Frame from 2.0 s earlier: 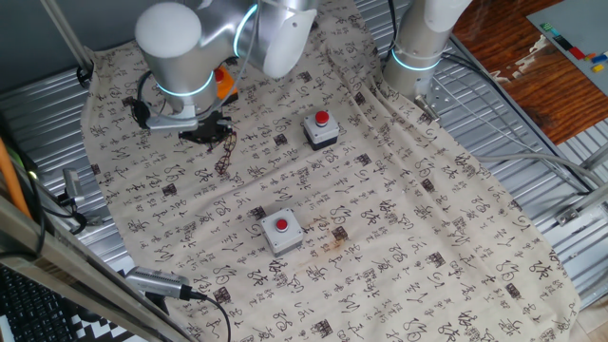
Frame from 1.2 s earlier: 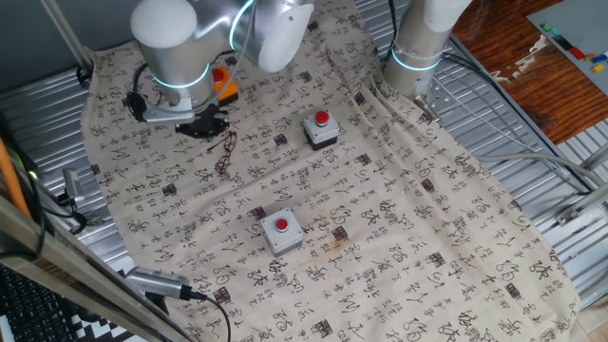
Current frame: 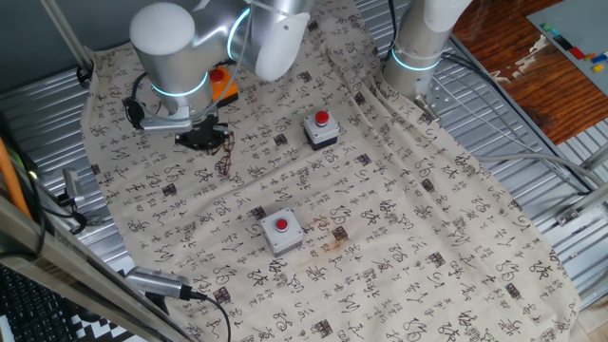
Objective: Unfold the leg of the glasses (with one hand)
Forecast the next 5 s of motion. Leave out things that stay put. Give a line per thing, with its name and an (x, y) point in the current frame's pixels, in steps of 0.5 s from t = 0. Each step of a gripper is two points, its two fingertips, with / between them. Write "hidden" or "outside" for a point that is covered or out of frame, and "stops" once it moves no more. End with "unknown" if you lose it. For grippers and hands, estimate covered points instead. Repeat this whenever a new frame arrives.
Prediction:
gripper: (210, 152)/(210, 152) (213, 157)/(213, 157) (215, 159)/(215, 159) (212, 155)/(212, 155) (209, 148)/(209, 148) (217, 145)/(209, 146) (221, 146)/(214, 147) (225, 149)/(217, 150) (226, 150)/(219, 150) (229, 153)/(222, 154) (227, 154)/(226, 154)

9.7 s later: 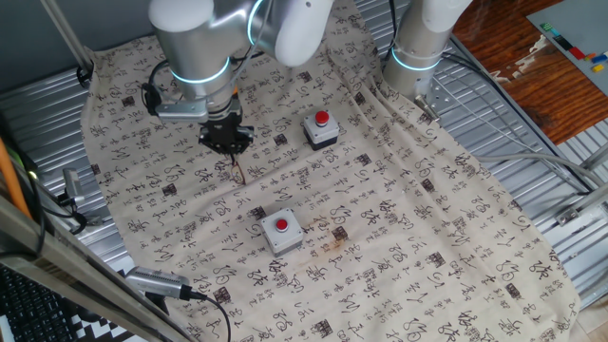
gripper: (235, 157)/(234, 157) (235, 157)/(235, 157) (235, 157)/(234, 157) (235, 157)/(234, 157) (235, 158)/(233, 158) (235, 159)/(234, 159) (238, 159)/(231, 159) (238, 160)/(230, 160) (240, 165)/(234, 165) (238, 167)/(238, 167) (238, 169)/(238, 169)

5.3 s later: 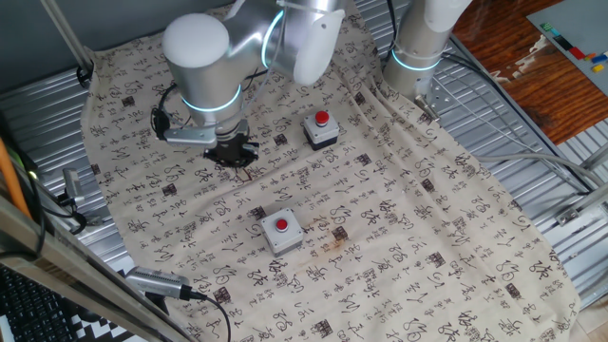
gripper: (238, 169)/(238, 169) (236, 167)/(236, 167) (233, 164)/(233, 164) (234, 165)/(234, 165) (233, 169)/(233, 169) (232, 169)/(232, 169) (232, 169)/(232, 169) (232, 167)/(232, 167) (231, 164)/(231, 164) stops

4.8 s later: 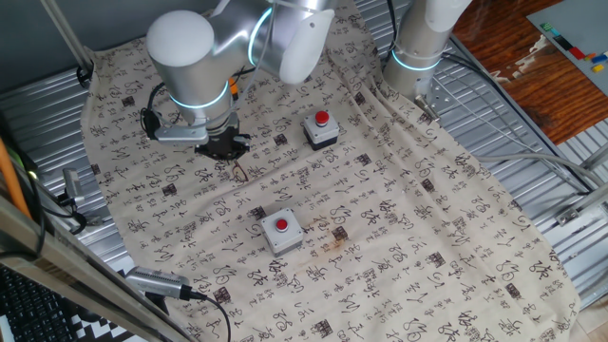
gripper: (230, 161)/(230, 161) (229, 159)/(229, 159) (228, 157)/(228, 157) (228, 155)/(228, 155) (227, 150)/(227, 150) (227, 143)/(227, 143) (226, 141)/(226, 141) (225, 137)/(225, 137) (224, 134)/(224, 134) (224, 133)/(224, 133) (227, 138)/(227, 138)

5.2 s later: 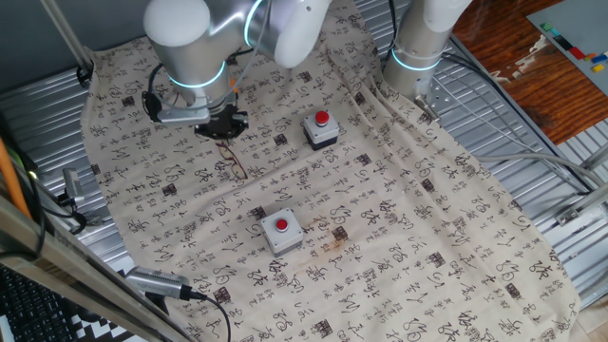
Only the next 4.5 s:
gripper: (229, 140)/(229, 140) (234, 149)/(234, 149) (237, 154)/(237, 154) (233, 159)/(233, 159) (229, 156)/(229, 156) (225, 149)/(225, 149) (223, 145)/(223, 145) (226, 151)/(226, 151) (223, 155)/(223, 155) (227, 159)/(227, 159)

